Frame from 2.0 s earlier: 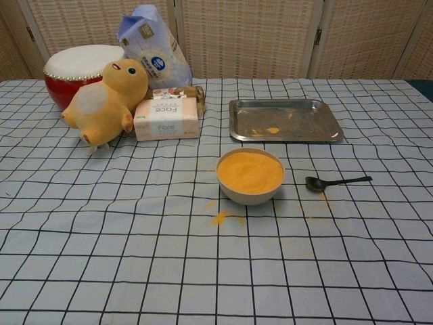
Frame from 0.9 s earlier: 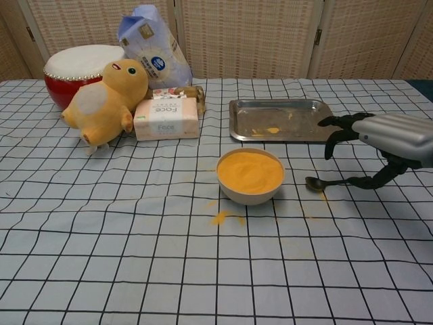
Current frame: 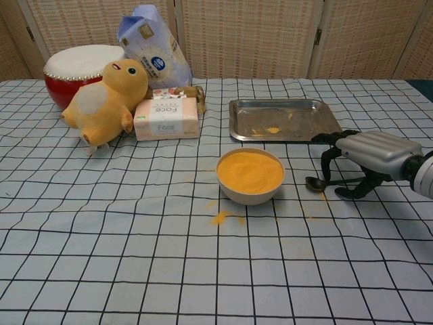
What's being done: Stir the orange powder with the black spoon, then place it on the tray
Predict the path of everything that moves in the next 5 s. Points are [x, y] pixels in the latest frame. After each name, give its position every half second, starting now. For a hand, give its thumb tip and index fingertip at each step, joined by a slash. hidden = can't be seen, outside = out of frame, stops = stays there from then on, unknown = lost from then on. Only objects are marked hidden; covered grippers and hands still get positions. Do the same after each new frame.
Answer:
black spoon: [335, 183] [336, 185] [338, 185] [340, 170] [307, 141] [262, 149] [264, 159] stops
five-fingered robot hand: [336, 191]/[327, 180] [331, 187]/[328, 185] [331, 188]/[329, 187] [332, 172]/[330, 170] [299, 143]/[296, 140] [256, 151]/[254, 149] [264, 154]/[259, 150] [281, 139]/[273, 134] [292, 137]/[283, 133] [291, 142]/[288, 142] [292, 144]/[290, 144]

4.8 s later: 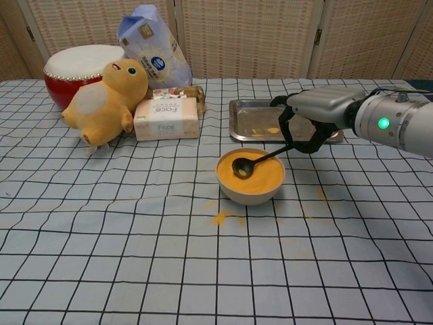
black spoon: [262, 158] [264, 159] [265, 160] [265, 160] [263, 156] [260, 147] [260, 152] [270, 150] [261, 150] [265, 148] [273, 153]
five-fingered robot hand: [292, 144]/[290, 144] [293, 144]/[291, 144] [293, 145]/[291, 145] [294, 146]/[292, 146] [292, 142]/[290, 142] [290, 131]/[287, 130] [290, 135]/[287, 134] [299, 133]/[297, 131] [289, 137]/[286, 135] [295, 135]/[292, 133] [304, 138]/[300, 136]

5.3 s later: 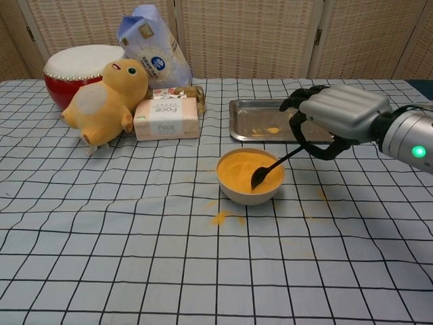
black spoon: [277, 164] [268, 153] [273, 156] [276, 160] [267, 151] [259, 145] [258, 153] [265, 154] [275, 120] [283, 115] [279, 124]
five-fingered robot hand: [306, 146]/[302, 144] [297, 137]/[294, 135] [303, 139]/[300, 138] [304, 143]/[301, 141] [295, 136]/[291, 134] [289, 134]/[286, 132] [287, 141]/[284, 139] [293, 138]/[289, 136] [306, 110]/[303, 108] [313, 111]/[311, 109] [309, 122]/[306, 120]

